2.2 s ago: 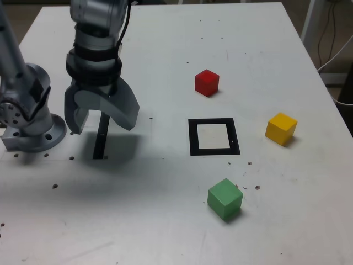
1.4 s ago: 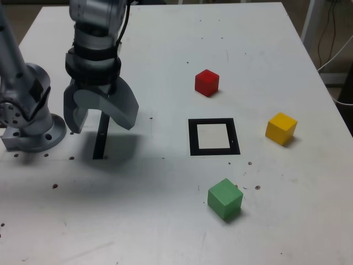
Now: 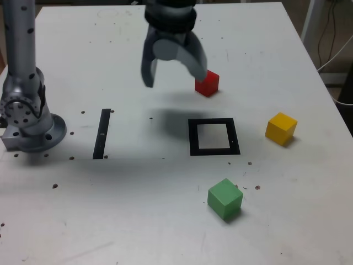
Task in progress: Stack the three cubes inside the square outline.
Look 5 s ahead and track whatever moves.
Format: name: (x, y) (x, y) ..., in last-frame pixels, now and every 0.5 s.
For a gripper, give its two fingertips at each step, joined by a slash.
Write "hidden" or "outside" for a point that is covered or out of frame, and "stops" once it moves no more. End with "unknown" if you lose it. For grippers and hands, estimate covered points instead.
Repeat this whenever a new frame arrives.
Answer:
red cube: (207, 83) (207, 83) (207, 83) (207, 83) (207, 83) (207, 83) (207, 83) (207, 83) (206, 83) (201, 82) (197, 78)
gripper: (200, 91)/(154, 80) (218, 80)/(175, 70) (227, 77)/(185, 68) (228, 81)/(188, 65) (229, 86)/(191, 67) (236, 87)/(199, 69) (233, 90)/(198, 73) (226, 94)/(195, 79) (212, 94)/(195, 85) (207, 90)/(194, 82) (207, 87)/(194, 80)

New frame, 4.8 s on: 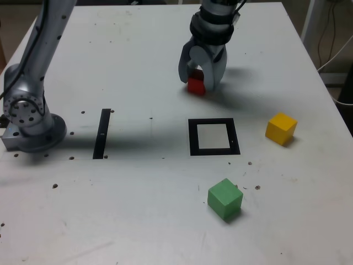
red cube: (198, 82) (195, 74) (189, 77) (192, 92) (199, 107) (207, 121) (210, 127) (211, 130) (212, 134) stops
gripper: (207, 89)/(194, 82) (205, 79)/(191, 73) (197, 85)/(181, 80) (200, 98)/(183, 94) (208, 114)/(190, 110) (214, 129)/(197, 125) (218, 133)/(201, 130) (219, 136)/(202, 132) (242, 141)/(198, 132) (244, 134)/(198, 125) (239, 116)/(191, 108)

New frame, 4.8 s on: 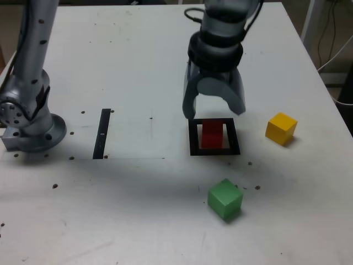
gripper: (241, 119)/(193, 111) (245, 108)/(196, 100) (271, 111)/(221, 103) (295, 122)/(244, 113) (306, 133)/(255, 120) (309, 138)/(259, 118) (311, 140)/(265, 113) (310, 141)/(267, 113) (308, 149)/(269, 122) (296, 144)/(270, 126) (286, 136)/(270, 125)

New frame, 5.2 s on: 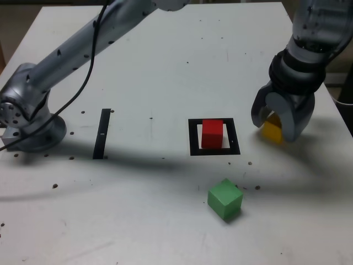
yellow cube: (276, 128) (273, 125) (262, 107) (240, 97) (226, 99) (216, 108) (214, 113) (214, 116) stops
gripper: (285, 136)/(269, 126) (284, 134)/(269, 124) (275, 115)/(259, 105) (253, 103)/(235, 96) (234, 105)/(216, 99) (225, 116)/(207, 111) (222, 120)/(204, 115) (224, 122)/(206, 118) (250, 130)/(202, 119) (247, 126)/(198, 116) (244, 109)/(193, 99)

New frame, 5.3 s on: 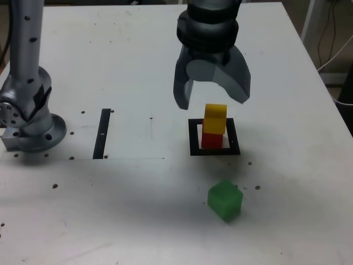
gripper: (242, 113)/(189, 101) (246, 140)/(190, 124) (262, 184)/(203, 161) (266, 203)/(209, 176) (264, 207)/(211, 175) (260, 218)/(214, 177) (258, 217)/(213, 175) (250, 224)/(211, 184) (237, 220)/(213, 196) (228, 209)/(214, 195) (226, 207)/(212, 193)

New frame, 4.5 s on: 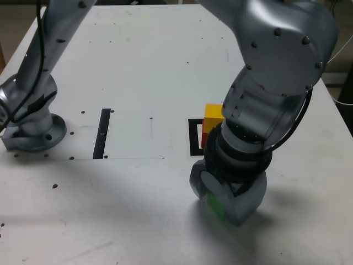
green cube: (225, 199) (219, 196) (216, 161) (210, 125) (205, 95) (206, 91) (209, 96) (214, 100) (216, 104) stops
gripper: (228, 209)/(214, 195) (226, 207)/(212, 193) (226, 173)/(210, 160) (223, 130)/(206, 120) (214, 105)/(196, 98) (214, 101)/(196, 97) (216, 106)/(198, 102) (221, 109)/(203, 105) (249, 116)/(201, 105) (250, 111)/(199, 99) (245, 85)/(191, 76)

